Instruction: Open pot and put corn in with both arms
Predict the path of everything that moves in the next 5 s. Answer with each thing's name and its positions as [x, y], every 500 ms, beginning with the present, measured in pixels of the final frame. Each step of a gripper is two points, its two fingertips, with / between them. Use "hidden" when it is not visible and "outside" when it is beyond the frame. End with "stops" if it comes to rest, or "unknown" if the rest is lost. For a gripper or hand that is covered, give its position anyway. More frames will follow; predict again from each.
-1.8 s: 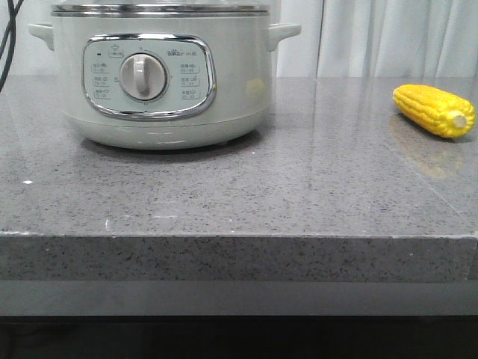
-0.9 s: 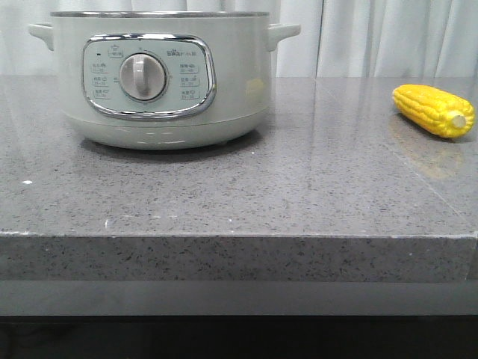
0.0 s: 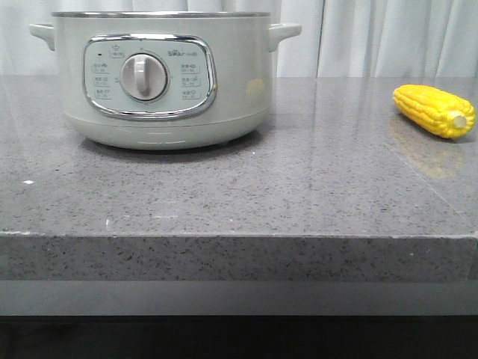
yellow corn cob: [435, 111] [435, 111] [435, 111] [436, 111] [439, 86] [444, 43] hidden hidden hidden [163, 9] hidden
robot's right gripper: outside outside [466, 46]/outside [421, 88]/[472, 91] [428, 108]/[462, 109] [443, 44]/outside outside outside outside [180, 18]/[208, 14] [177, 13]/[212, 9]

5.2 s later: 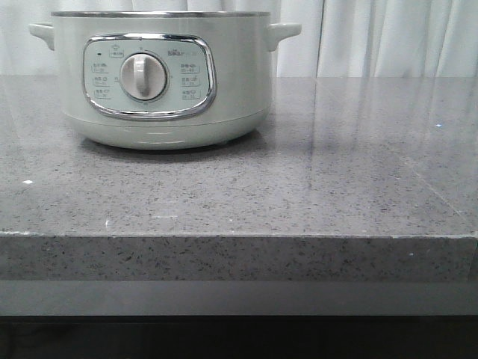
glass pot lid with steel rim: hidden hidden hidden hidden hidden hidden [147, 0] [159, 1] stops

